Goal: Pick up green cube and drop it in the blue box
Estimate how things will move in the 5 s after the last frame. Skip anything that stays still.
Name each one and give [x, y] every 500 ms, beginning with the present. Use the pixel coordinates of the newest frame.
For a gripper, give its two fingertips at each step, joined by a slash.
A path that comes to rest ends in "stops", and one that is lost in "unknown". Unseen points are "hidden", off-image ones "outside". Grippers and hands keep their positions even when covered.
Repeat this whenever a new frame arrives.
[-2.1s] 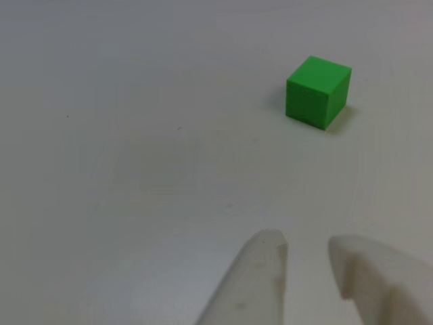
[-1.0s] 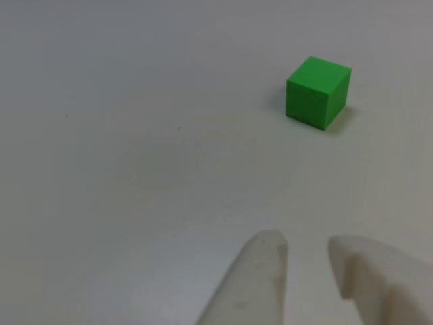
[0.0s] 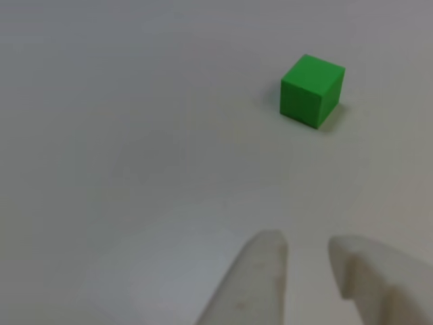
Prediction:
green cube: [312, 91] [311, 184] [302, 204] [238, 221] [196, 208] [215, 180] [252, 196] [249, 212] [293, 242] [346, 256] [363, 240]
white robot gripper: [276, 234]/[336, 240] [276, 234]/[336, 240] [276, 234]/[336, 240] [276, 234]/[336, 240] [276, 234]/[336, 240] [276, 234]/[336, 240] [276, 234]/[342, 239] [276, 234]/[379, 237] [276, 234]/[432, 235] stops

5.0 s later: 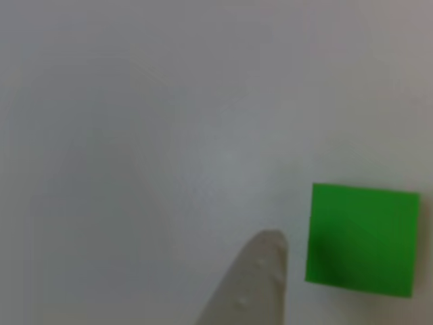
green cube: [363, 240] [378, 272] [379, 277] [377, 275] [374, 276] [358, 277] stops

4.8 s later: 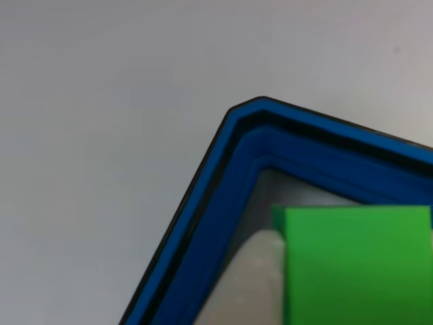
green cube: [354, 278] [354, 278] [354, 278] [314, 229] [290, 204] [292, 248] [300, 269] [299, 200] [299, 131] [309, 114] [326, 132]

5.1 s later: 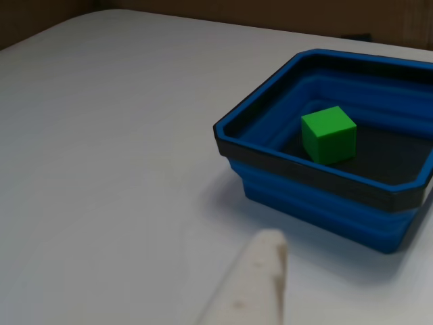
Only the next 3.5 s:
white robot gripper: [276, 234]/[432, 236] [276, 234]/[432, 236] [276, 234]/[432, 236] [276, 234]/[432, 236] [276, 234]/[394, 237] [276, 234]/[328, 242] stops

